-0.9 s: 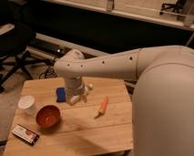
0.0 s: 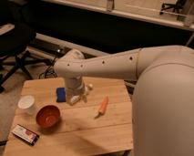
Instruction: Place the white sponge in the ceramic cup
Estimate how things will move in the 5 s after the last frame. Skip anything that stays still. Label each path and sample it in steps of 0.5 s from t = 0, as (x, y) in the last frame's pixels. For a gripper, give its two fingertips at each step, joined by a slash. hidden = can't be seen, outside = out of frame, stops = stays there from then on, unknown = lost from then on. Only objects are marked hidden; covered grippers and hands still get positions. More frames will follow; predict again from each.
blue and white sponge: (62, 95) (62, 95) (62, 95) (62, 95) (62, 95) (62, 95) hidden hidden hidden (45, 86) (39, 89)
robot's right gripper: (68, 102)/(86, 100) (68, 102)/(86, 100) (64, 98)/(83, 96) (59, 88)/(77, 86) (53, 86)/(69, 82) (52, 88)/(67, 84) (52, 94)/(66, 89) (55, 95)/(68, 90) (58, 94)/(62, 93) (51, 85)/(52, 85) (35, 83)/(37, 82)

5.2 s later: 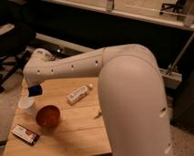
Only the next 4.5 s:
blue and white sponge: (35, 90) (28, 94) (25, 97) (26, 98) (26, 99) stops
robot's right gripper: (32, 84)/(34, 83) (24, 86)/(25, 85) (19, 88)/(21, 88) (22, 90)/(23, 89) (23, 93)/(24, 93) (20, 92)/(22, 91) (19, 92)/(20, 91) (24, 94)/(25, 93) (23, 94)/(27, 92) (14, 98)/(31, 88)

